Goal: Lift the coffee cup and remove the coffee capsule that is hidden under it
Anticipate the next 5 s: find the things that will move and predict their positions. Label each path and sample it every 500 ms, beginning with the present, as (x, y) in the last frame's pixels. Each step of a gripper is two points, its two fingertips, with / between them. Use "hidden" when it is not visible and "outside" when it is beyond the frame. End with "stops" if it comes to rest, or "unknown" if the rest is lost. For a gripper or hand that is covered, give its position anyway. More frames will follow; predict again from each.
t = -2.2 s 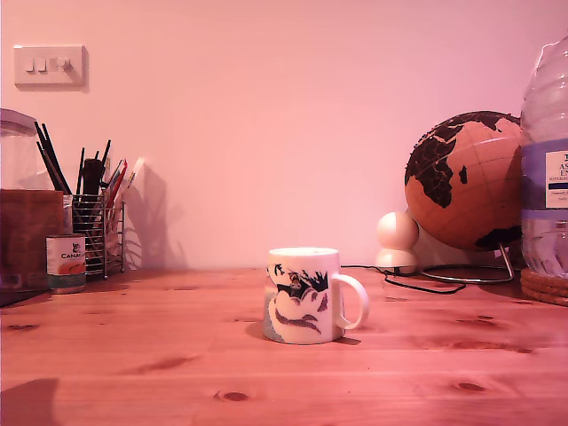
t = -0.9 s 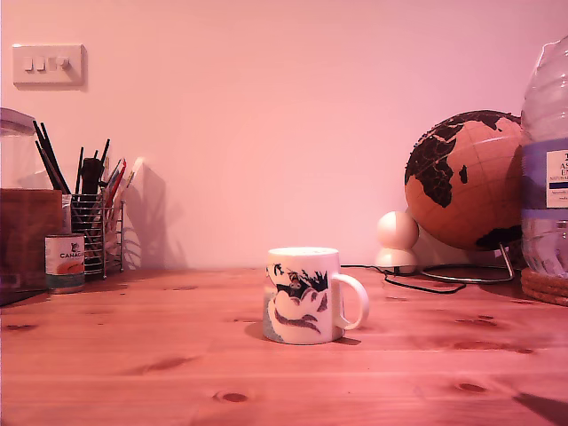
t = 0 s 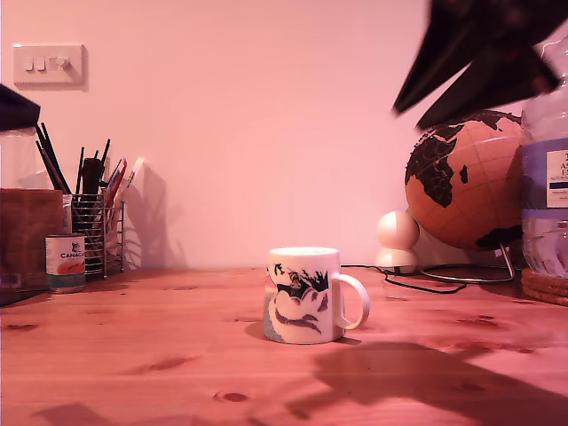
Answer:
white patterned mug: (311, 296) (311, 296) (311, 296) (312, 295) (312, 294) (312, 293) (308, 272) (303, 251) (306, 227) (314, 203) (351, 150)
left gripper: (38, 115)/(37, 113) (48, 107)/(47, 105) (69, 126)/(67, 123) (85, 141)/(84, 138) (86, 140)/(84, 137) (86, 139)/(84, 137) (86, 154)/(85, 151) (87, 168)/(85, 166) (133, 199)/(130, 196) (208, 240)/(206, 238) (266, 261)/(263, 257)
right gripper: (395, 112)/(419, 128) (384, 192)/(412, 195) (356, 233)/(381, 232) (334, 271)/(355, 265) (338, 293)/(353, 288) (342, 315)/(350, 310) (337, 294)/(345, 289) (331, 273)/(340, 268) (334, 250)/(343, 246) (342, 226)/(351, 222) (378, 173)/(388, 168)

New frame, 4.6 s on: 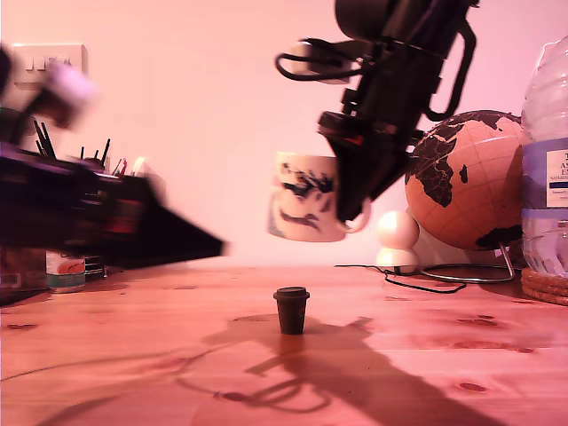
white patterned mug: (315, 198) (360, 138) (364, 127) (368, 117) (367, 114) (368, 114) (368, 114) (360, 131) (350, 144) (346, 146) (345, 146)
black coffee capsule: (291, 311) (291, 311) (291, 311) (291, 311) (295, 311) (291, 306) (256, 290) (199, 287) (155, 295) (141, 302) (142, 305)
left gripper: (224, 248)/(221, 247) (276, 264)/(273, 260) (293, 285)/(288, 277) (310, 307)/(303, 293) (314, 318)/(308, 305) (309, 309)/(303, 301) (271, 292)/(267, 284) (214, 288)/(210, 281) (171, 295)/(168, 288) (160, 299)/(155, 290) (164, 291)/(157, 281)
right gripper: (343, 221)/(352, 217) (387, 161)/(397, 156) (390, 152)/(400, 149) (393, 144)/(403, 141) (393, 141)/(402, 138) (393, 141)/(403, 138) (394, 141)/(403, 138) (385, 158)/(395, 155) (375, 171)/(386, 168) (371, 171)/(381, 170) (370, 171)/(381, 170)

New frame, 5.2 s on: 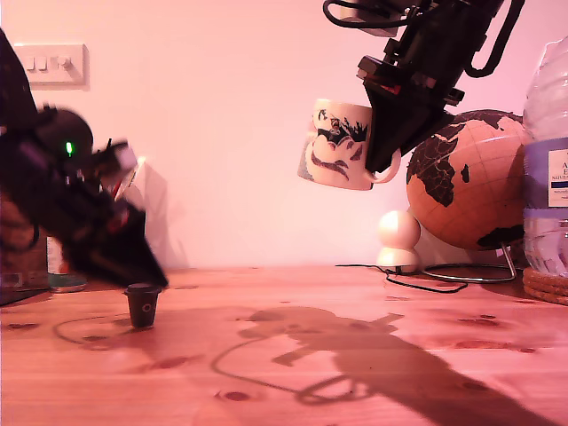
white patterned mug: (345, 146) (328, 189) (313, 221) (301, 237) (289, 255) (286, 271) (288, 283) (290, 289) stops
left gripper: (166, 285)/(158, 275) (147, 240)/(144, 233) (135, 214)/(135, 209) (133, 217)/(133, 212) (132, 218)/(132, 213) (133, 218)/(133, 213) (133, 218)/(133, 212) (134, 216)/(134, 211) (136, 214)/(136, 209) (136, 185)/(136, 180) (129, 105)/(128, 101)
right gripper: (370, 171)/(381, 170) (355, 212)/(365, 209) (340, 243)/(351, 239) (328, 257)/(338, 253) (316, 275)/(326, 271) (313, 290)/(323, 286) (315, 300)/(325, 297) (315, 302)/(330, 296) (314, 297)/(337, 287) (305, 208)/(323, 207) (308, 136)/(313, 135)

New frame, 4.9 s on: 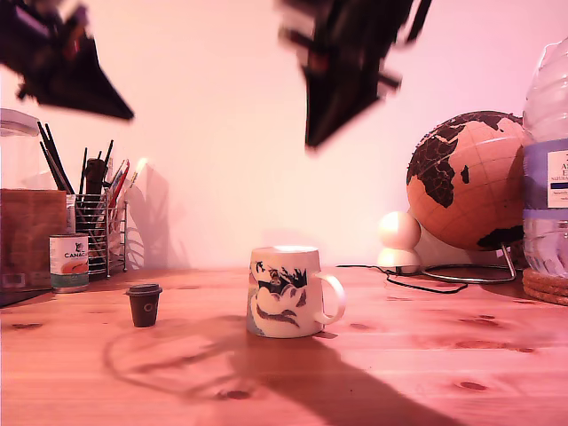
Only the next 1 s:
left gripper: (131, 117)/(130, 113) (119, 58)/(119, 53) outside
right gripper: (309, 147)/(313, 146) (306, 91)/(311, 92) (293, 60)/(298, 62)

